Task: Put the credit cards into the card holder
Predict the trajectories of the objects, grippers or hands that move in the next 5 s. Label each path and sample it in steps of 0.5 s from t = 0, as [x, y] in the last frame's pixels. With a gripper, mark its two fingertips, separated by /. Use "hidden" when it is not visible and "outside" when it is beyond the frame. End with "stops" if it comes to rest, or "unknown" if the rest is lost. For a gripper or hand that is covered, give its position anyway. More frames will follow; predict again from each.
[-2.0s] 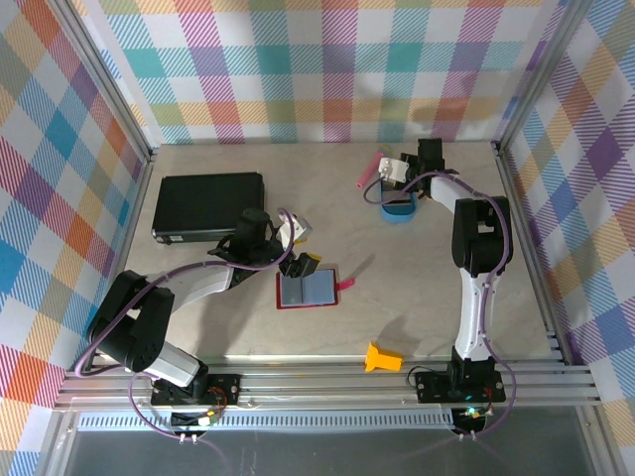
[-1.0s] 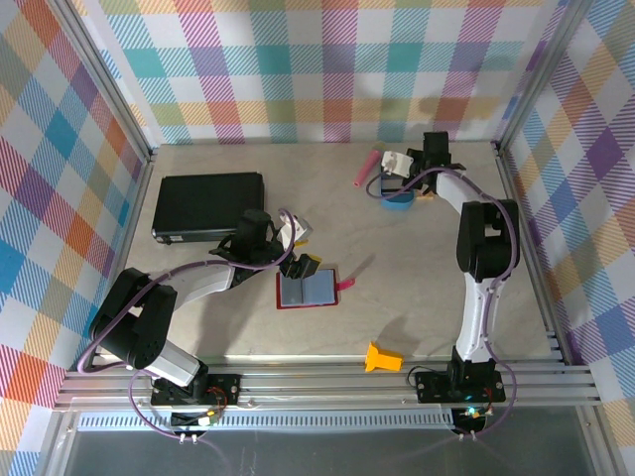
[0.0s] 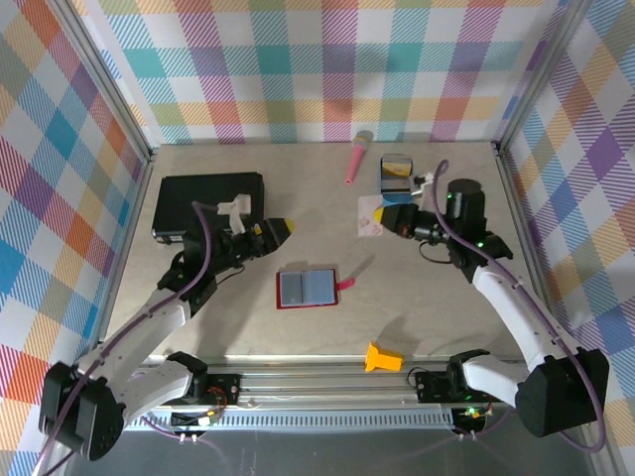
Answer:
pale pink credit card: [370, 215] [320, 277] [313, 287] [312, 285] [312, 285] [312, 286] [310, 286] [309, 286] [307, 286] [303, 285] [300, 285]
pink toy microphone: [357, 157] [354, 156] [355, 156] [360, 156] [365, 157] [369, 159] [371, 159] [372, 160] [371, 159] stops
robot's left gripper: [280, 229]/[292, 224] [274, 270]/[285, 259] [279, 282]/[290, 271] [280, 285]/[291, 276] stops
robot's right gripper: [376, 214]/[376, 214] [326, 273]/[326, 273] [316, 286]/[316, 286] [314, 282]/[314, 282] [316, 284]/[316, 284] [316, 284]/[316, 284] [315, 284]/[315, 284] [313, 284]/[313, 284] [312, 284]/[312, 284] [308, 284]/[308, 284] [302, 283]/[303, 283]

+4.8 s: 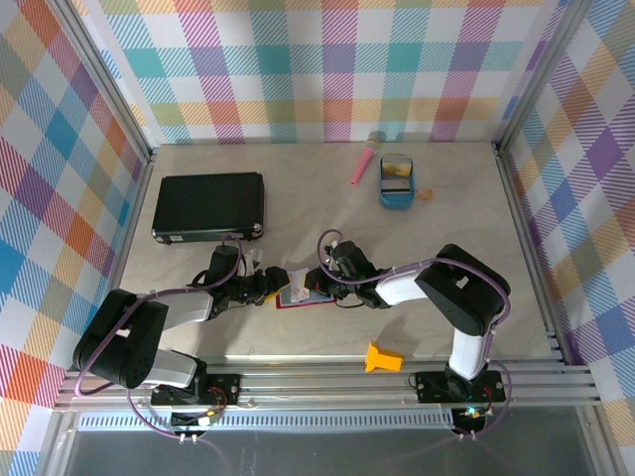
robot's left gripper: [279, 289]/[290, 280] [278, 289]/[290, 281] [278, 289]/[290, 282] [278, 290]/[289, 283] [278, 290]/[289, 284] [278, 290]/[288, 284] [278, 290]/[288, 284] [278, 290]/[288, 284] [278, 290]/[288, 284] [277, 290]/[288, 284] [264, 283]/[278, 276]
robot's right gripper: [304, 284]/[304, 284] [305, 283]/[312, 285] [304, 270]/[318, 271] [302, 279]/[316, 280] [301, 282]/[314, 282] [301, 284]/[311, 284] [298, 284]/[305, 283] [297, 285]/[302, 285] [298, 285]/[302, 285] [298, 283]/[305, 284] [330, 263]/[343, 264]

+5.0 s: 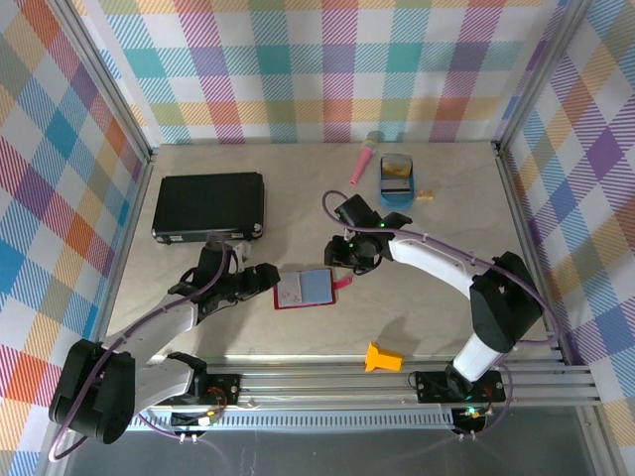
red card holder: [305, 289] [305, 289] [305, 289] [305, 289] [305, 289] [305, 288] [311, 286] [319, 285] stops
robot's left gripper: [263, 283]/[278, 276] [262, 291]/[277, 283] [266, 291]/[278, 284] [269, 286]/[283, 279] [272, 289]/[286, 283] [274, 288]/[288, 282] [287, 273]/[300, 267] [307, 275]/[320, 270] [317, 278]/[331, 273] stops
robot's right gripper: [330, 263]/[343, 263] [328, 276]/[337, 276] [327, 282]/[331, 281] [326, 283]/[330, 283] [325, 283]/[329, 283] [323, 283]/[327, 283] [324, 282]/[328, 283] [331, 277]/[337, 278] [354, 259]/[360, 261] [361, 267]/[368, 269] [358, 269]/[367, 271]

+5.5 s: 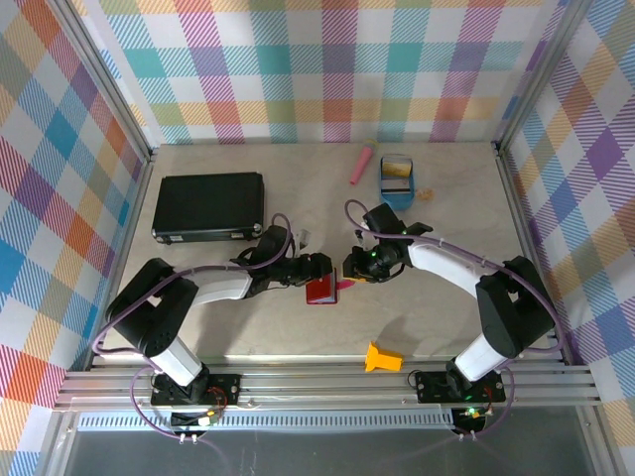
robot's left gripper: [321, 273]/[333, 269] [311, 269]/[318, 267] [307, 280]/[308, 280] [313, 284]/[313, 284] stops
robot's right gripper: [346, 276]/[352, 277] [349, 274]/[355, 275] [350, 274]/[356, 275] [352, 272]/[358, 274] [360, 274]/[366, 275] [358, 278]/[364, 279] [355, 279]/[360, 280] [355, 280]/[358, 280] [356, 280]/[356, 280] [345, 275]/[345, 275] [331, 275]/[331, 275]

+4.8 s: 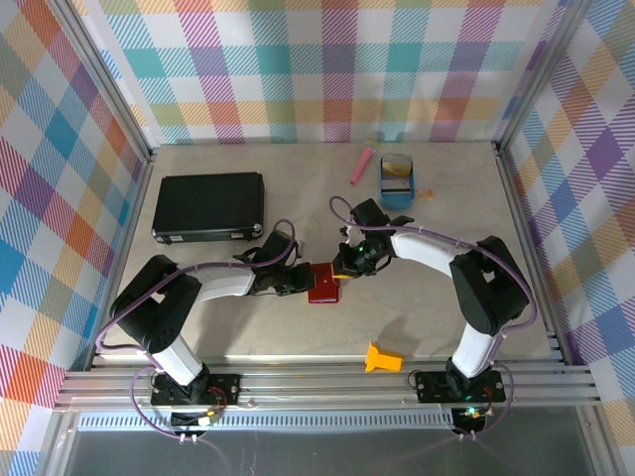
robot's left gripper: [314, 285]/[314, 284] [314, 284]/[314, 284] [314, 284]/[314, 284] [314, 285]/[314, 285] [314, 285]/[314, 285] [314, 285]/[314, 285] [314, 285]/[314, 285] [314, 284]/[315, 284] [310, 272]/[313, 272] [305, 277]/[309, 276] [304, 279]/[308, 278]

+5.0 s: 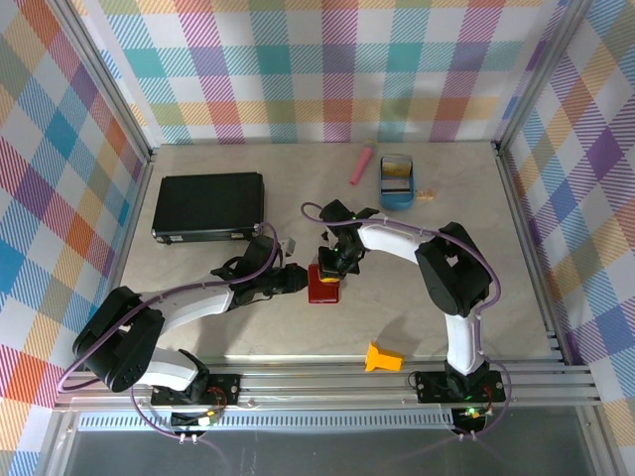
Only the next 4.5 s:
robot's left gripper: [304, 279]/[308, 278] [304, 279]/[308, 278] [304, 279]/[308, 279] [305, 280]/[308, 279] [305, 280]/[309, 279] [305, 280]/[308, 279] [301, 276]/[307, 275] [259, 247]/[284, 249] [199, 235]/[237, 231] [192, 242]/[228, 239]
robot's right gripper: [326, 280]/[327, 280] [327, 267]/[337, 268] [335, 273]/[335, 273] [332, 280]/[332, 280] [329, 278]/[329, 278] [326, 281]/[326, 281] [324, 270]/[325, 270] [369, 228]/[391, 229] [415, 228]/[448, 226] [412, 234]/[445, 229]

